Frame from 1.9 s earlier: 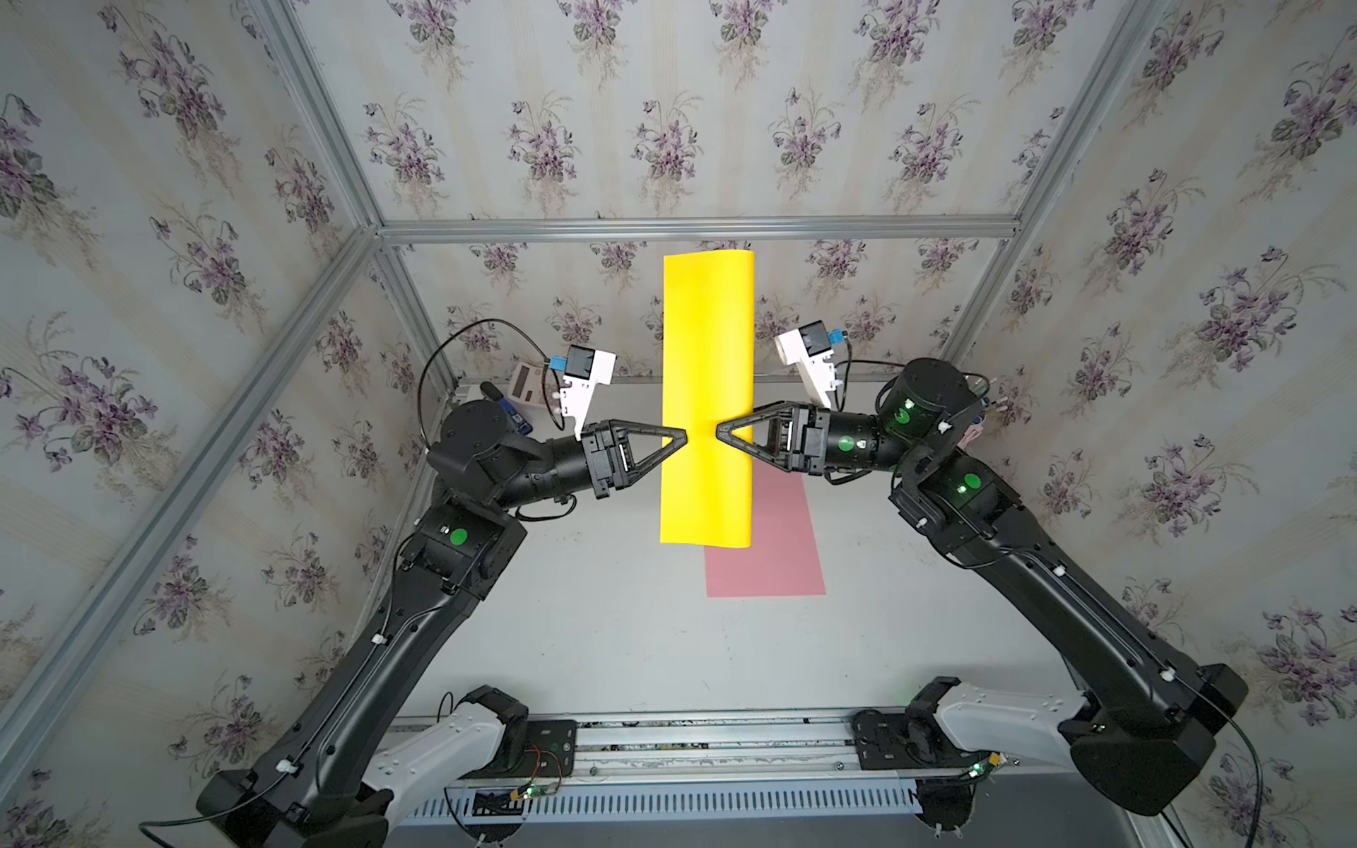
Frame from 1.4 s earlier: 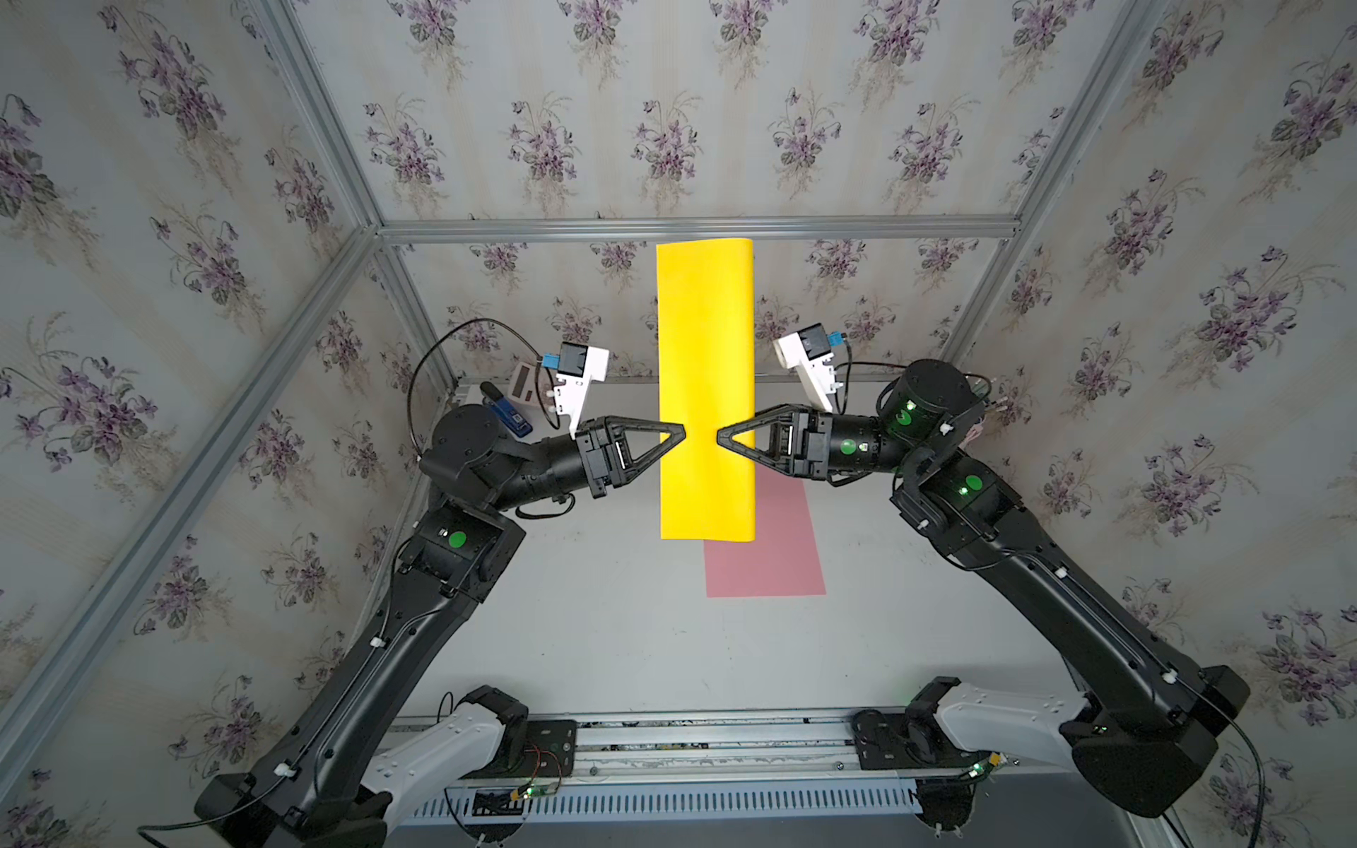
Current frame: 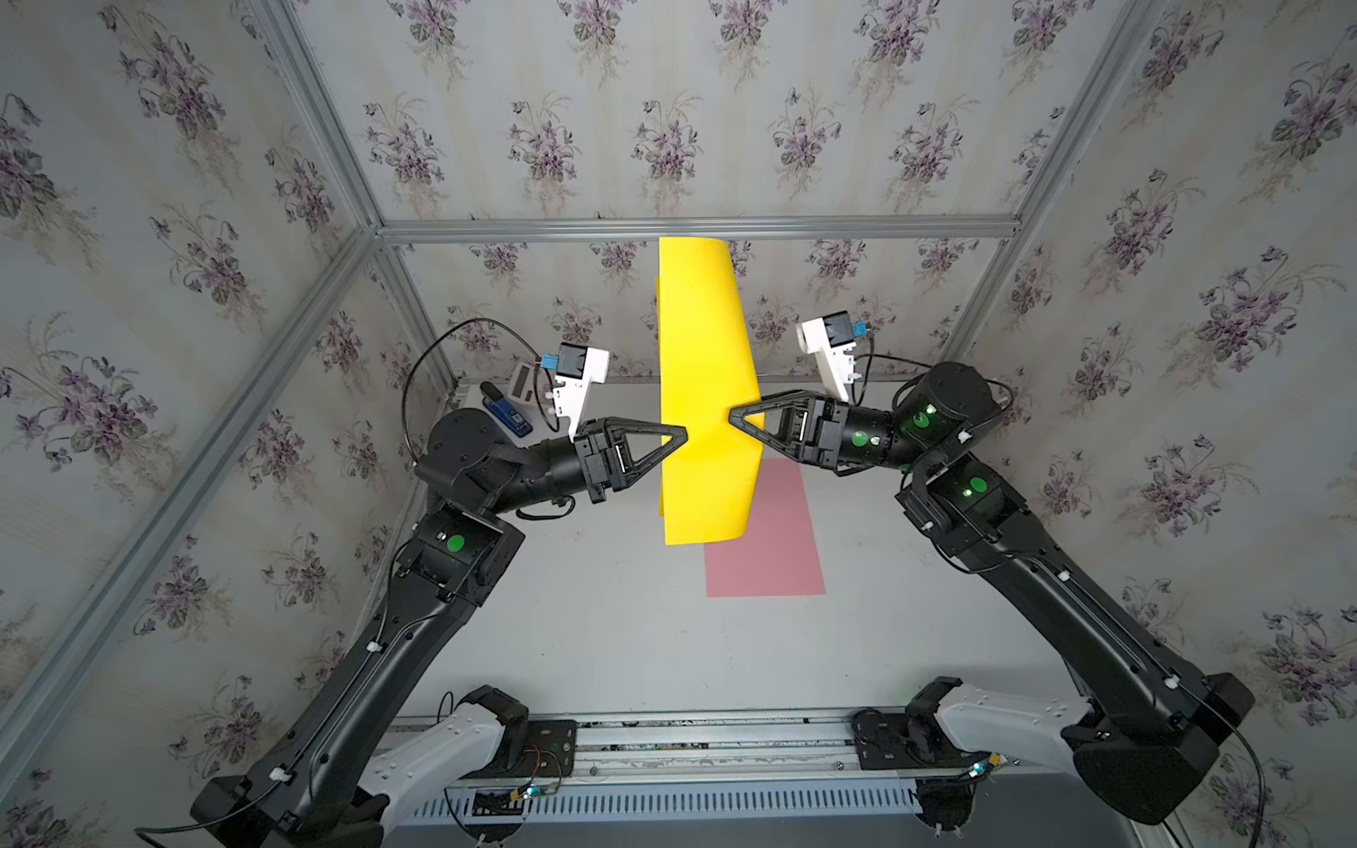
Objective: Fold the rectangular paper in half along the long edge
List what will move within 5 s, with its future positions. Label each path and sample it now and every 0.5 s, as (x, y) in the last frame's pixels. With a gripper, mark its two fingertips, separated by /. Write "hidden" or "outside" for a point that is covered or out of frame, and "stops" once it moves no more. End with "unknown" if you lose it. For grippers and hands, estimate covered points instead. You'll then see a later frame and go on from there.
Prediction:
yellow paper: (706, 394) (710, 395) (709, 399) (700, 407) (691, 420) (691, 419) (691, 418) (695, 420) (698, 423) stops
robot's left gripper: (684, 433)/(684, 434) (685, 434)/(686, 435) (683, 432)/(685, 435) (688, 428)/(690, 431) (687, 429)/(689, 433) (694, 431)/(696, 434) (696, 437)/(696, 438) (700, 443)/(701, 443) (700, 444)/(700, 445) stops
robot's right gripper: (730, 414)/(728, 411) (731, 412)/(731, 411) (732, 412)/(732, 411) (718, 423)/(718, 423) (709, 428)/(709, 428) (708, 428)/(708, 428) (710, 427)/(709, 424) (718, 408)/(717, 405) (725, 388)/(725, 388) (735, 361)/(734, 359) (741, 334)/(741, 333)

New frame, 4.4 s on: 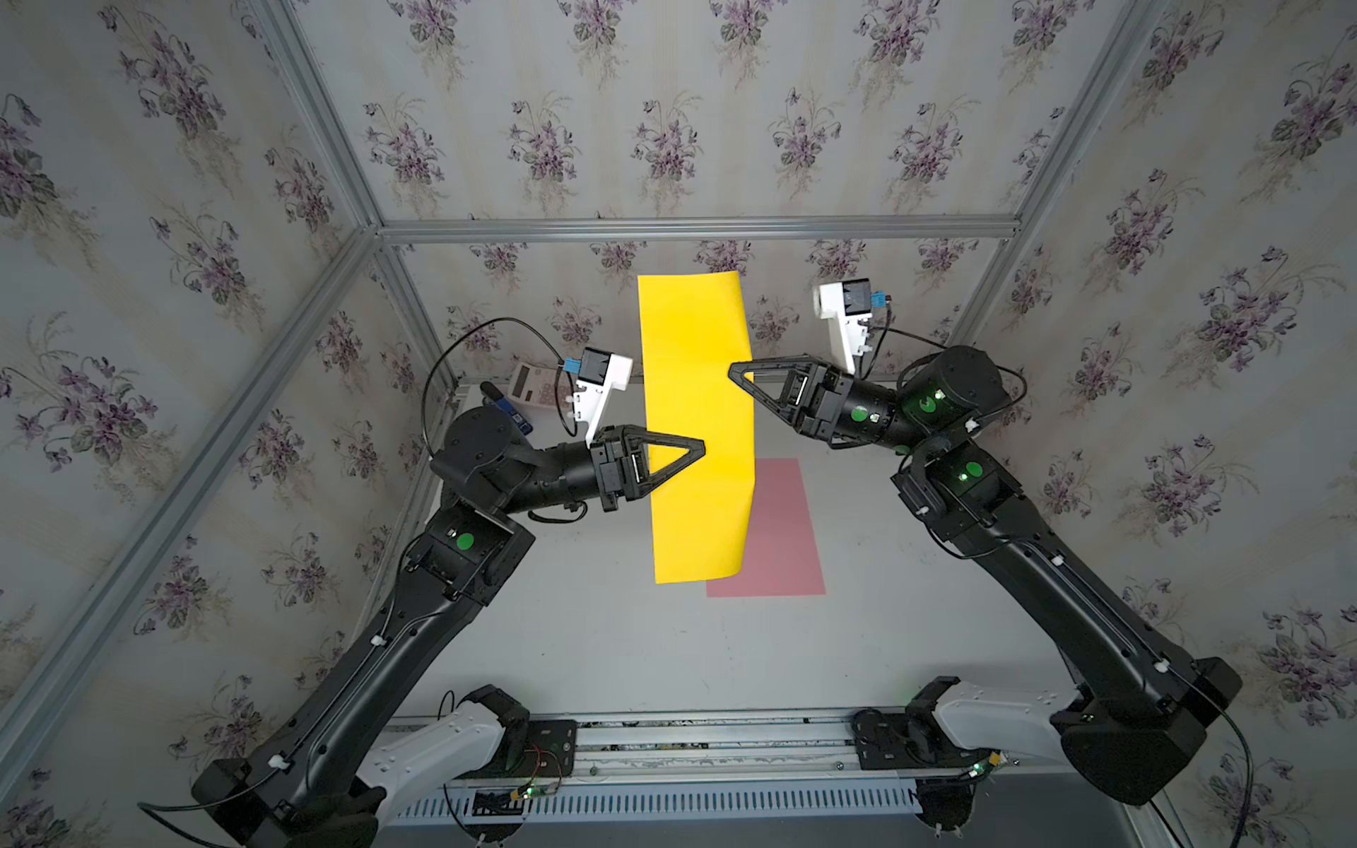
robot's right gripper: (732, 368)/(731, 368) (740, 339)/(739, 339) (745, 310)/(745, 310) (759, 290)/(757, 289) (780, 296)/(774, 291) (769, 376)/(764, 372) (751, 419)/(747, 414) (755, 435)/(754, 433) (754, 459)/(753, 458) (753, 482)/(752, 480) (755, 494)/(754, 491)

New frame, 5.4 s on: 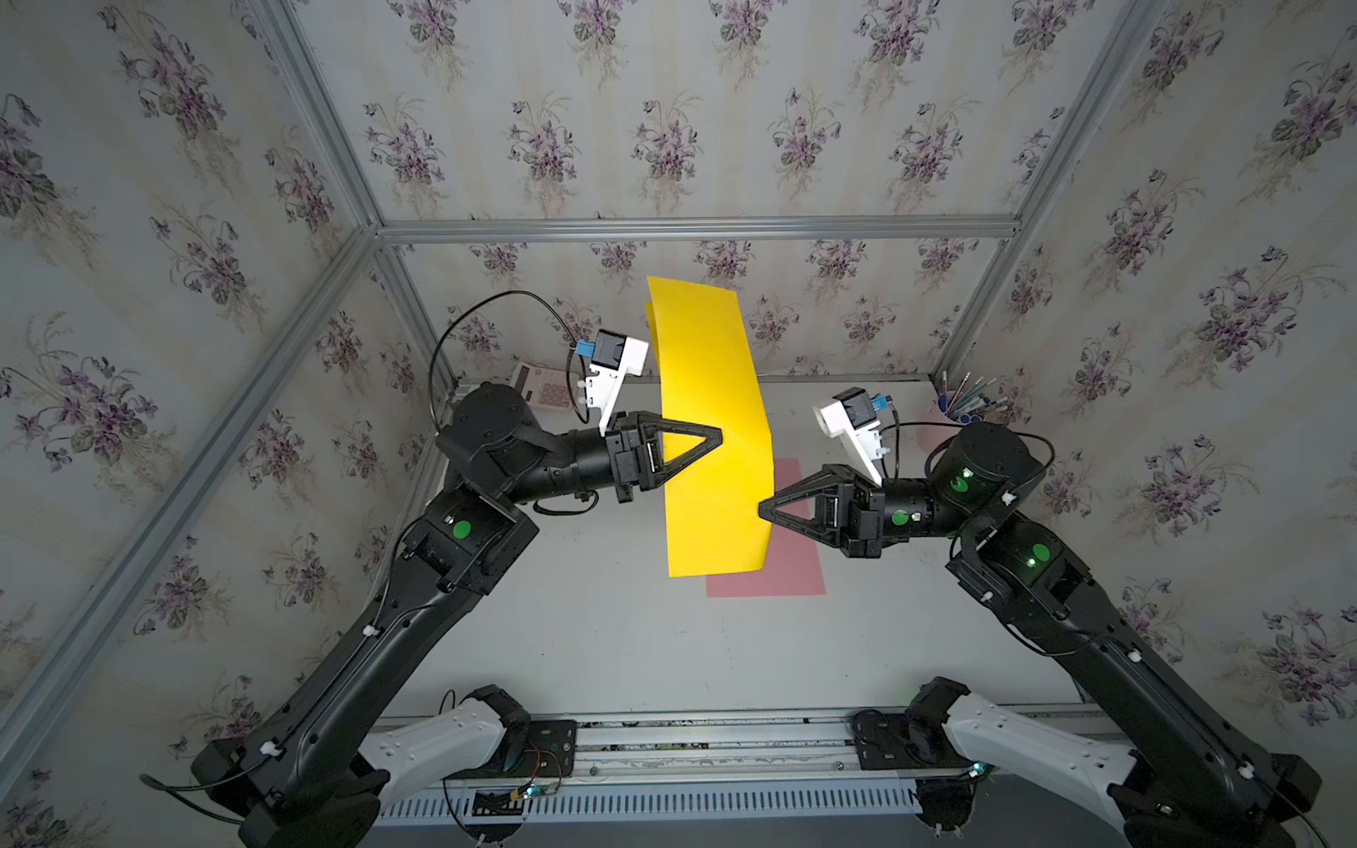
yellow paper: (712, 428) (717, 416) (719, 418) (722, 414) (709, 427) (625, 505) (596, 534) (615, 538) stops
robot's left gripper: (718, 433)/(718, 434) (720, 429)/(721, 429) (725, 427)/(725, 428) (728, 424)/(729, 424) (727, 421)/(727, 422) (631, 467)/(633, 467) (589, 536)/(590, 537) (611, 537)/(633, 548) (671, 530)/(689, 532) (711, 530)/(712, 530) (699, 521)/(700, 521)
robot's right gripper: (759, 509)/(758, 508) (763, 523)/(762, 522) (764, 536)/(764, 535) (766, 546)/(766, 545) (765, 554)/(761, 543) (836, 445)/(862, 451) (860, 504)/(888, 512) (855, 500)/(885, 509) (850, 506)/(877, 516) (813, 512)/(836, 520) (804, 508)/(825, 516)

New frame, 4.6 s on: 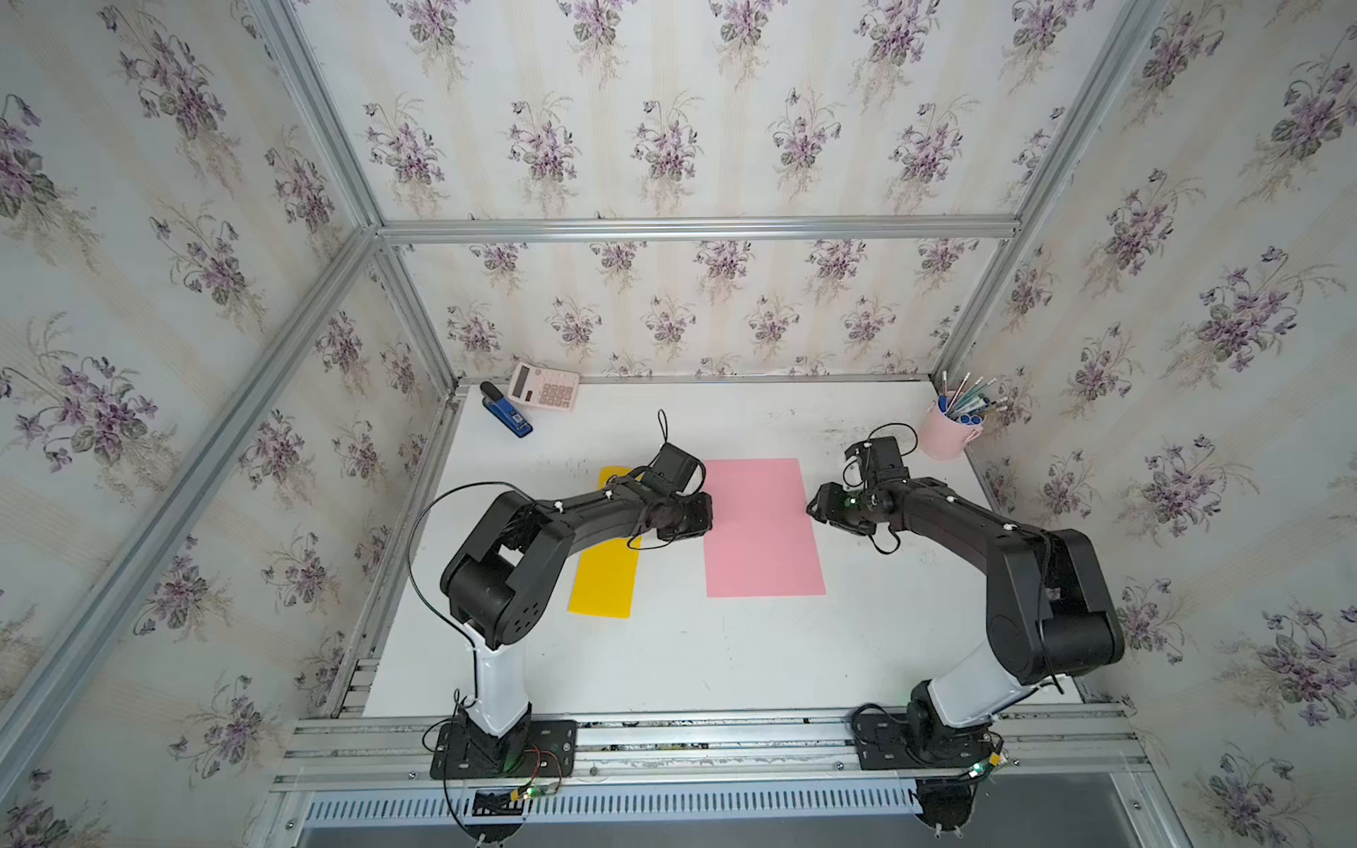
robot's right gripper: (809, 509)/(831, 517) (803, 508)/(824, 515) (798, 501)/(820, 509) (788, 504)/(808, 511) (781, 508)/(800, 515) (772, 508)/(790, 516) (764, 504)/(781, 513) (759, 503)/(775, 513) (753, 503)/(768, 513) (748, 503)/(763, 514) (743, 504)/(757, 514)

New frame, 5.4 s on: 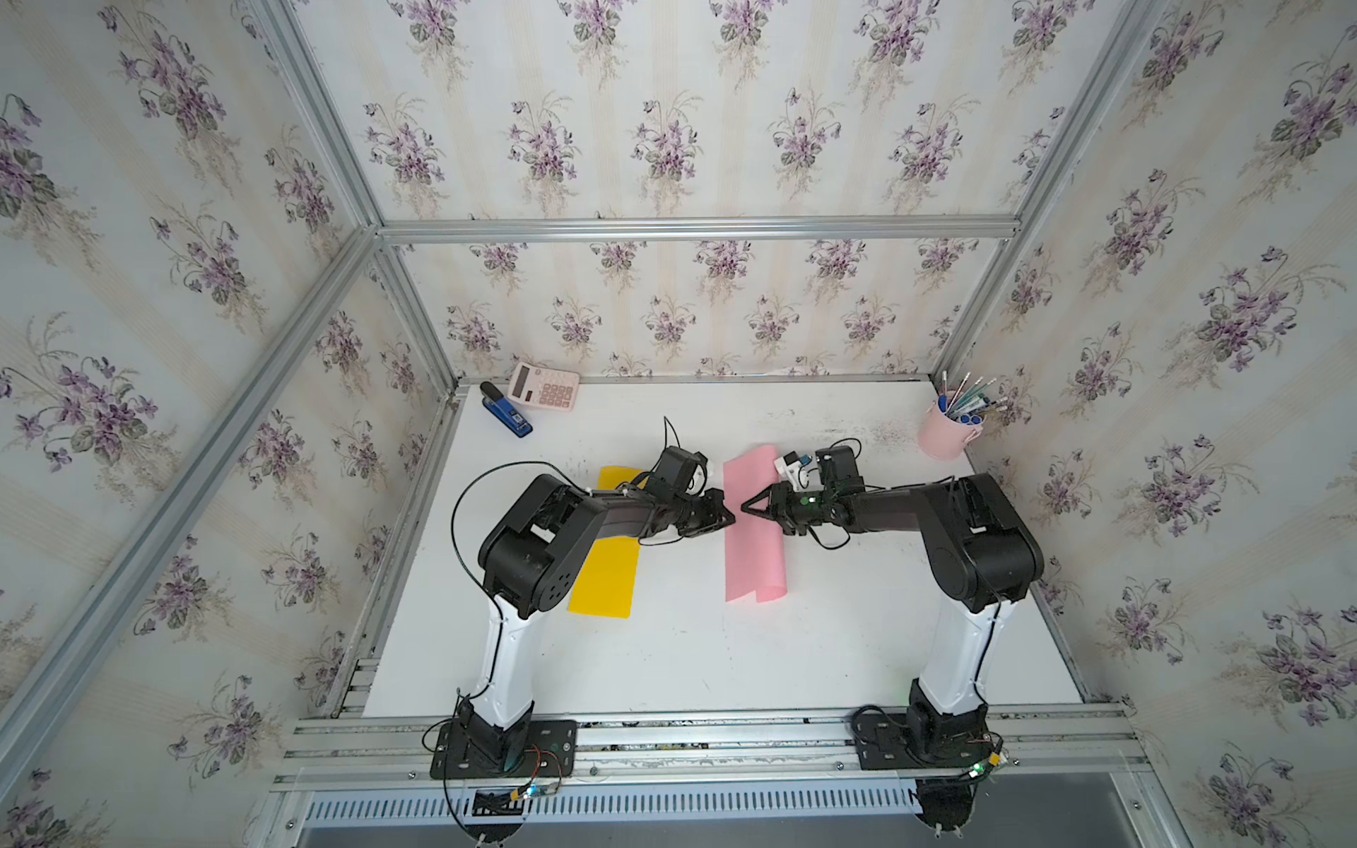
pink paper: (755, 524) (754, 516) (749, 501) (741, 457) (734, 419) (728, 413) (719, 414) (717, 411) (719, 413) stops
robot's left gripper: (734, 521)/(735, 520) (736, 517)/(737, 517) (739, 491)/(740, 490) (664, 412)/(670, 410) (632, 434)/(639, 432) (670, 446)/(676, 445) (702, 452)/(709, 453) (716, 458)/(718, 458) (708, 458)/(708, 458) stops
robot's right gripper: (742, 508)/(751, 517) (738, 498)/(742, 506) (737, 487)/(739, 495) (742, 432)/(736, 439) (738, 391)/(727, 397) (731, 382)/(717, 392) (724, 383)/(711, 394) (721, 384)/(708, 395) (725, 383)/(710, 396) (728, 394)/(715, 407) (727, 401)/(718, 410)

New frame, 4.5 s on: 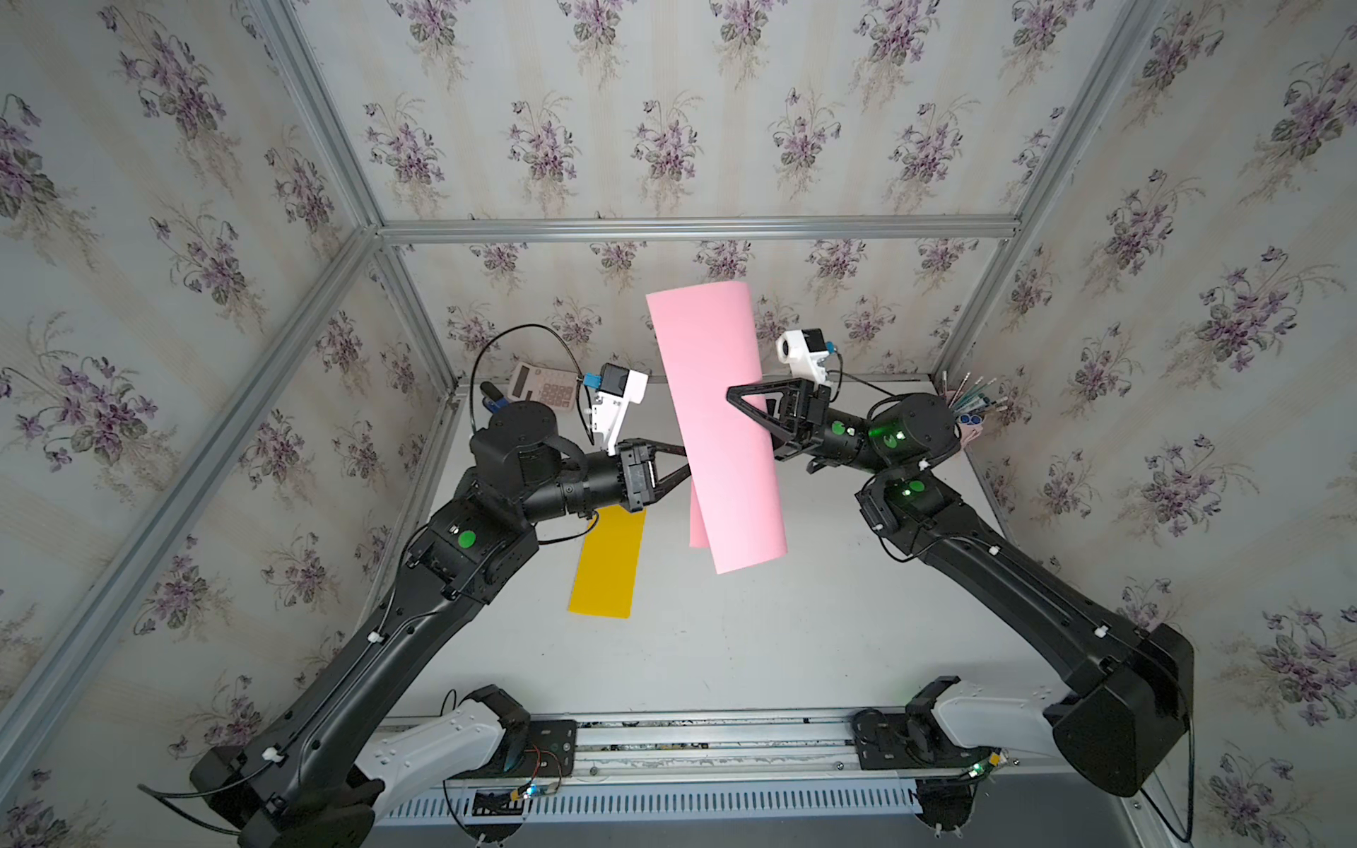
robot's left gripper: (704, 457)/(704, 457) (704, 454)/(705, 454) (674, 453)/(684, 456) (677, 443)/(688, 446) (693, 438)/(694, 438) (698, 437)/(699, 437) (698, 438)/(699, 438) (697, 437)/(702, 438) (697, 437)/(703, 438) (683, 431)/(699, 435) (681, 431)/(694, 435)
robot's right gripper: (728, 394)/(715, 407) (727, 401)/(718, 410) (733, 393)/(723, 403) (730, 397)/(722, 407) (722, 404)/(715, 413) (724, 410)/(716, 418) (721, 426)/(717, 433) stops

